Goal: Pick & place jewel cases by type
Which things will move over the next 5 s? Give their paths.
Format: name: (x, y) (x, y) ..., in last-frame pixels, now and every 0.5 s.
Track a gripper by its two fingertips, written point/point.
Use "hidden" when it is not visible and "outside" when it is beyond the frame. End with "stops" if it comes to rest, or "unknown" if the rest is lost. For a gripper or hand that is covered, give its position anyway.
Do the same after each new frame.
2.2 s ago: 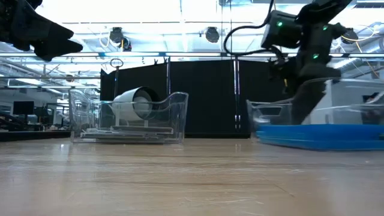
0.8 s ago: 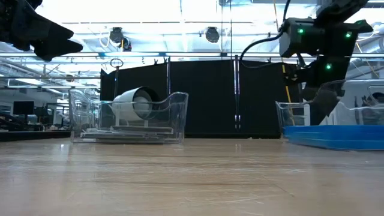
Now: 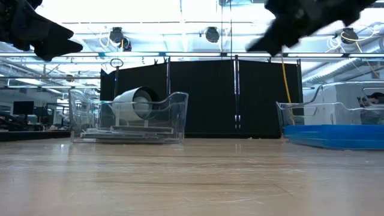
robot's left gripper: (84, 46)/(74, 33) (84, 46)/(74, 33) (84, 46)/(74, 33) (84, 46)/(74, 33) (85, 45)/(75, 32) (87, 23)/(77, 3) (89, 18)/outside (99, 29)/(94, 9) (128, 46)/(129, 45) (156, 93)/(156, 93) (150, 127)/(150, 127)
robot's right gripper: (249, 57)/(249, 57) (206, 52)/(206, 52) (265, 50)/(265, 50) (294, 52)/(294, 52) (298, 60)/(298, 60) (296, 76)/(296, 76) stops

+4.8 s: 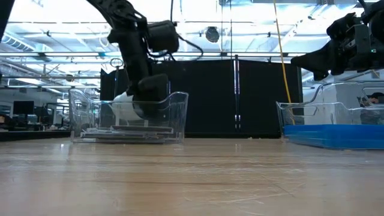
clear plastic bin with clear jewel cases: (128, 119) (128, 119) (128, 119) (128, 119) (124, 118) (116, 119) (97, 118) (92, 118) stops
robot's left gripper: (157, 121)/(157, 121) (133, 129)/(133, 129) (116, 129)/(116, 129) (95, 126)/(95, 126) (78, 121)/(78, 121) (63, 113)/(63, 113) (48, 117)/(48, 117) (76, 102)/(76, 102) (132, 110)/(132, 110) (138, 117)/(138, 117) (140, 108)/(140, 108)

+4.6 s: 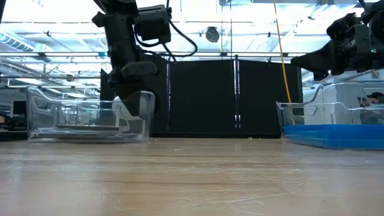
robot's left gripper: (137, 117)/(137, 117) (141, 101)/(141, 101) (152, 54)/(152, 54) (142, 39)/(142, 39) (112, 38)/(112, 38) (97, 31)/(97, 31) (97, 43)/(97, 43) (99, 55)/(99, 55) (98, 61)/(97, 60) (96, 63)/(95, 63) (98, 74)/(97, 73)

